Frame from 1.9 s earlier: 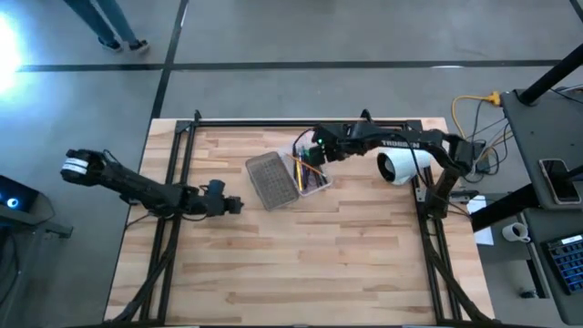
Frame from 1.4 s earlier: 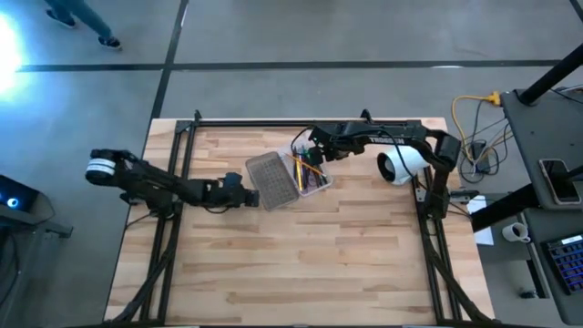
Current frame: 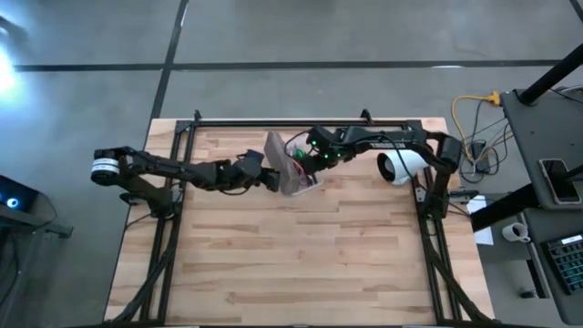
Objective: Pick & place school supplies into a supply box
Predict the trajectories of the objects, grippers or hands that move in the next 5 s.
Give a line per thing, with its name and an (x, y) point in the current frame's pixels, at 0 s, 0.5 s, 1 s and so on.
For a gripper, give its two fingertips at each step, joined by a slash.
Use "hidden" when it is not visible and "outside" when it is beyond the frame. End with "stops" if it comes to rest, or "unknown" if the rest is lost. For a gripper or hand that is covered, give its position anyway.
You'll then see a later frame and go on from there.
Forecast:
plastic supply box with gray lid: (293, 165) (294, 164) (296, 163) (298, 163) (293, 176) (288, 194) (288, 195) (288, 196) (281, 200) stops
robot's left gripper: (275, 171)/(279, 173) (277, 166)/(280, 168) (287, 178)/(290, 180) (271, 173)/(275, 175) (258, 178)/(262, 180) (262, 175)/(265, 176) (282, 185)/(284, 186) (284, 198)/(288, 201) (282, 200)/(286, 203) stops
robot's right gripper: (316, 167)/(317, 167) (327, 152)/(329, 152) (325, 154)/(328, 153) (310, 153)/(312, 153) (301, 173)/(304, 172) (309, 185)/(312, 185) (318, 191)/(319, 190) (307, 194)/(309, 194) (297, 195)/(298, 195) (304, 194)/(306, 194) (295, 190)/(296, 190)

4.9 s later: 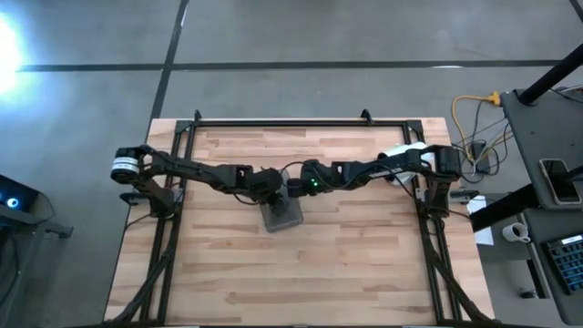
robot's left gripper: (280, 202)/(283, 205) (280, 202)/(283, 205) (281, 202)/(284, 205) (281, 202)/(284, 204) (281, 202)/(285, 205) (280, 200)/(284, 203) (278, 186)/(282, 188) (244, 205)/(248, 208) (253, 212)/(257, 214) (260, 212)/(263, 215) (255, 199)/(257, 203)
robot's right gripper: (294, 190)/(295, 190) (299, 191)/(300, 191) (297, 193)/(298, 193) (293, 196)/(295, 195) (290, 205)/(291, 204) (299, 198)/(300, 198) (304, 179)/(305, 178) (309, 182)/(311, 182) (308, 184)/(309, 183) (311, 186)/(312, 185) (343, 167)/(344, 166)

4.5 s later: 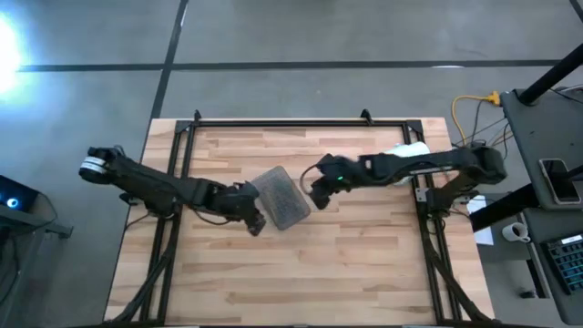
robot's left gripper: (260, 212)/(263, 215) (255, 199)/(257, 203) (249, 202)/(248, 206) (230, 198)/(227, 203) (228, 197)/(226, 201) (233, 201)/(232, 206) (232, 198)/(230, 202) (232, 188)/(232, 192) (235, 191)/(235, 194) (238, 195)/(238, 199) (238, 198)/(239, 202)
robot's right gripper: (311, 186)/(312, 185) (343, 167)/(344, 166) (374, 182)/(374, 181) (384, 185)/(384, 184) (380, 189)/(379, 188) (368, 198)/(368, 197) stops

